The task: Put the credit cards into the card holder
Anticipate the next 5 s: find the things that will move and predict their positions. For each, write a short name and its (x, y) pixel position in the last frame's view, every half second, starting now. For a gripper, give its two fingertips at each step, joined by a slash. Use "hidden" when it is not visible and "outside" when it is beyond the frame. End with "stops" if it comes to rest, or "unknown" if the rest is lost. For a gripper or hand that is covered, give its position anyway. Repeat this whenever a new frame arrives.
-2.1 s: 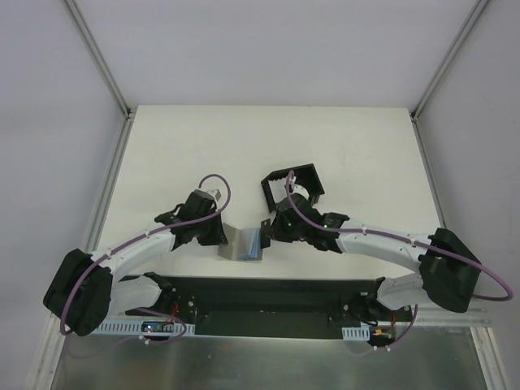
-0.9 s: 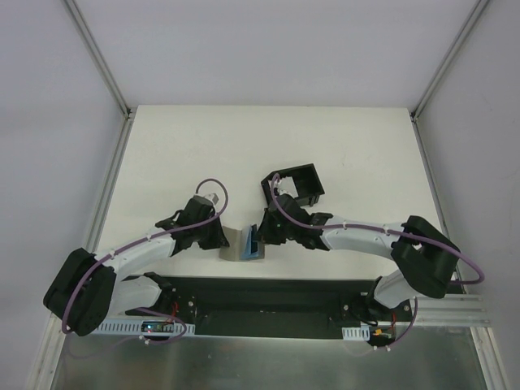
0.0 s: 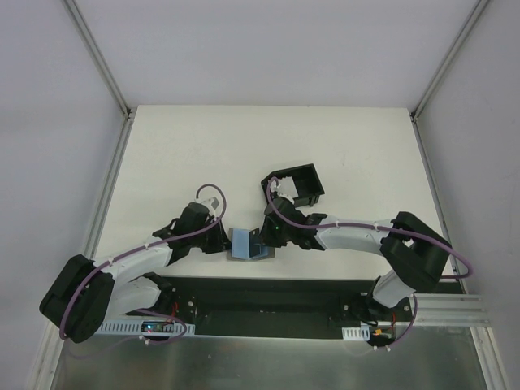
black credit card: (255, 242) (259, 239) (267, 234) (267, 238) (263, 236) (262, 231) (267, 232) (265, 237) (254, 237) (248, 238) (253, 241)
robot's right gripper: (257, 242)/(257, 242) (257, 241)/(257, 241) (270, 236)/(270, 236) (268, 238)/(268, 238) (265, 235)/(265, 235) (261, 232)/(261, 232) (270, 234)/(270, 234) (269, 239)/(269, 239) (254, 236)/(254, 236) (248, 234)/(248, 234) (255, 240)/(255, 240)

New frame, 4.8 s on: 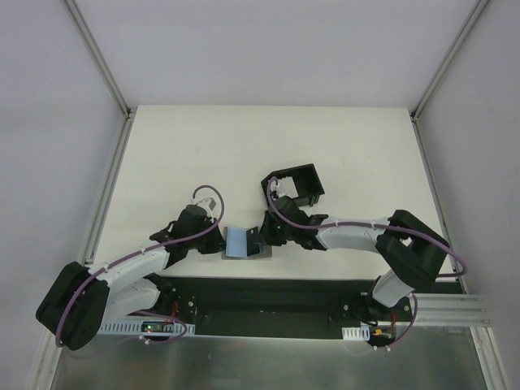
black credit card: (253, 241) (253, 240) (253, 239) (253, 240) (246, 240) (249, 240) (247, 240) (243, 239) stops
robot's left gripper: (228, 245)/(229, 245) (231, 244)/(231, 244) (231, 244)/(232, 244) (231, 243)/(231, 243) (231, 243)/(232, 243) (232, 244)/(233, 244) (233, 244)/(234, 244) (233, 244)/(234, 244) (234, 240)/(235, 240) stops
robot's right gripper: (255, 241)/(255, 241) (256, 240)/(256, 240) (254, 239)/(254, 239) (255, 240)/(255, 240) (248, 240)/(248, 240) (253, 241)/(262, 241) (247, 243)/(254, 243) (244, 242)/(251, 242) (273, 204)/(287, 204) (281, 177)/(300, 179) (279, 180)/(298, 183)

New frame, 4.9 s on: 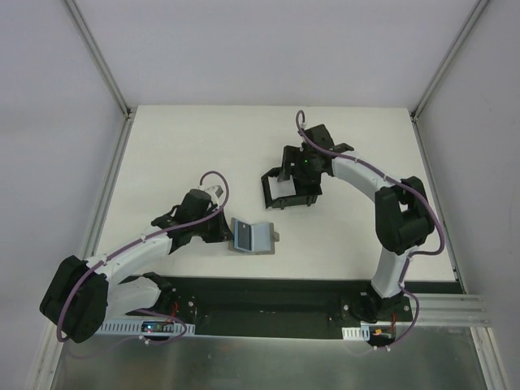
black credit card: hidden hidden hidden (288, 185) (292, 183) (287, 189) (270, 203) (246, 220) (241, 225) (238, 226) (244, 229)
robot's right gripper: (280, 180)/(300, 183) (276, 186)/(295, 188) (279, 186)/(292, 188) (284, 185)/(289, 186) (289, 183)/(290, 183) (299, 176)/(299, 176) (274, 198)/(274, 198) (245, 218)/(245, 218) (241, 223)/(241, 223) (239, 224)/(239, 224) (245, 227)/(245, 227)

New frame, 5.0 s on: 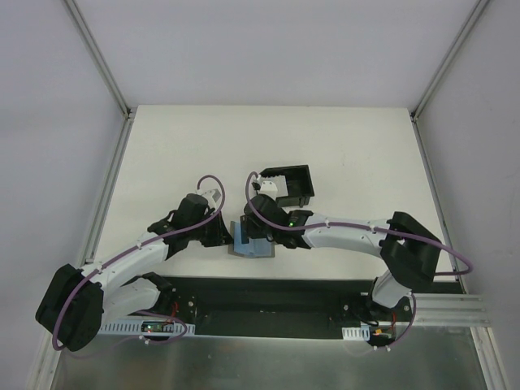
black credit card: (245, 229) (241, 222) (250, 234) (254, 245) (255, 242) stops
robot's right gripper: (245, 227)/(245, 227) (242, 220)/(242, 220) (250, 235)/(250, 235) (256, 242)/(256, 242) stops

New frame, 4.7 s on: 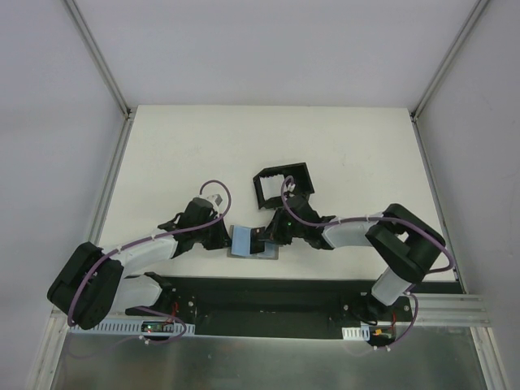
black credit card: (258, 241) (254, 241) (253, 242) (252, 242) (249, 242) stops
robot's right gripper: (259, 239)/(259, 239) (255, 240)/(255, 240) (252, 240)/(253, 241) (255, 239)/(263, 241) (248, 240)/(255, 241) stops

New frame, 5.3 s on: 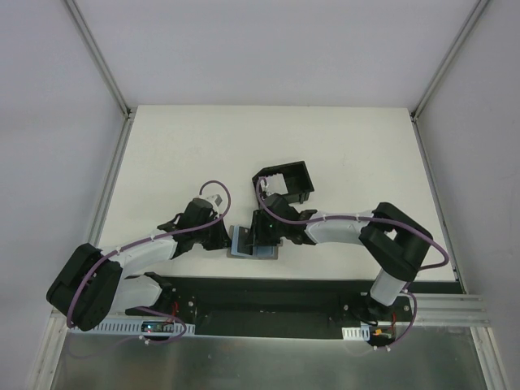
robot's right gripper: (246, 243)/(253, 244) (244, 243)/(250, 243) (245, 241)/(252, 242) (245, 241)/(253, 241) (244, 240)/(252, 240) (269, 188)/(286, 188) (273, 180)/(294, 181) (266, 183)/(285, 184) (271, 182)/(282, 183) (277, 180)/(281, 180) (284, 178)/(284, 178)

